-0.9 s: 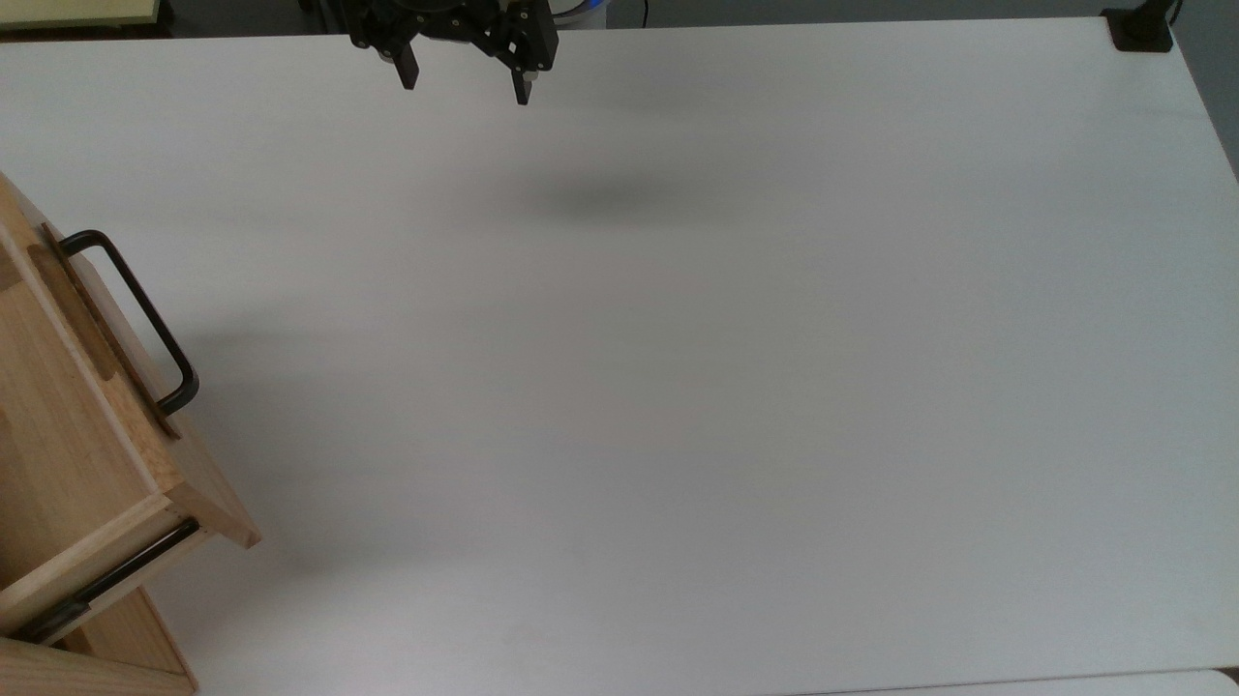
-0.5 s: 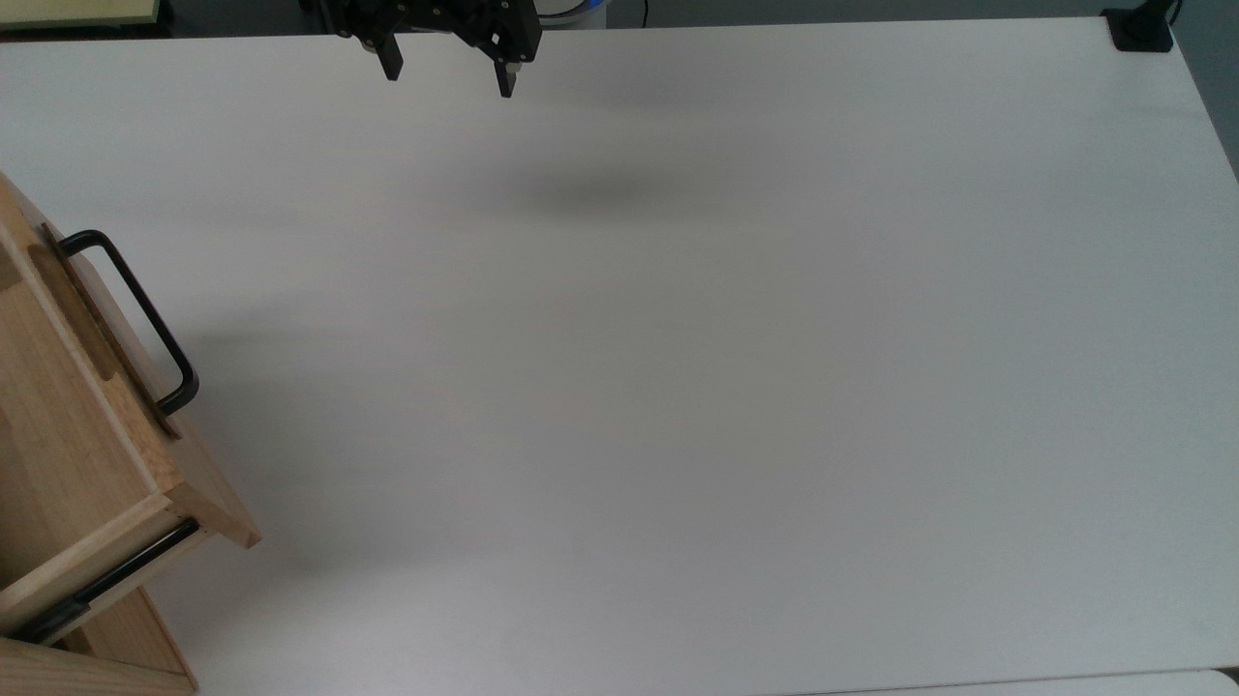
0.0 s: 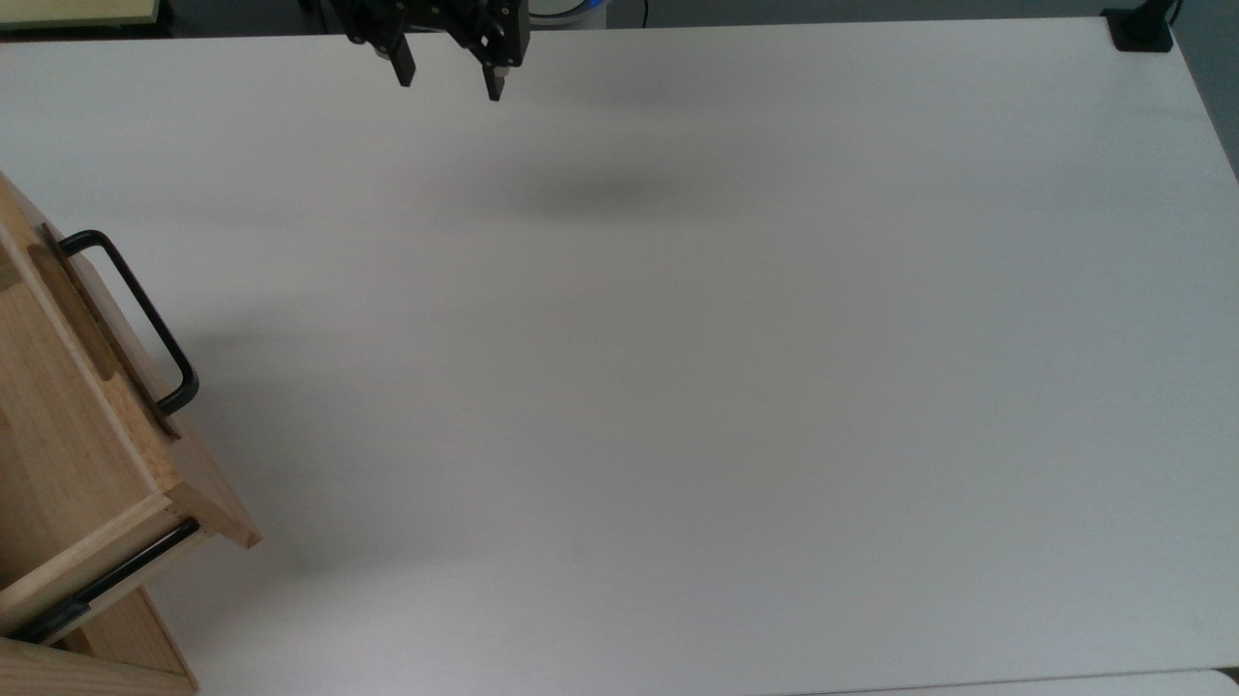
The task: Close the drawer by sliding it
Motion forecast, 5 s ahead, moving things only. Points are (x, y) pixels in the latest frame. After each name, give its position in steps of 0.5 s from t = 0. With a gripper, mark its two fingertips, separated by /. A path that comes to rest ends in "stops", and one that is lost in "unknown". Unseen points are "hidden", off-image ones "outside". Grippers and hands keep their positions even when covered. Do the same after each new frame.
wooden drawer with black handle: (85, 421) (85, 421) (85, 421) (67, 464) (30, 539) (24, 572) stops
gripper: (414, 83)/(495, 95) (427, 146)/(431, 149) (275, 242)/(275, 243) (120, 311)/(120, 311) outside outside outside (334, 223)/(365, 237) (373, 96)/(467, 112) (363, 92)/(468, 108) (362, 92)/(467, 109)

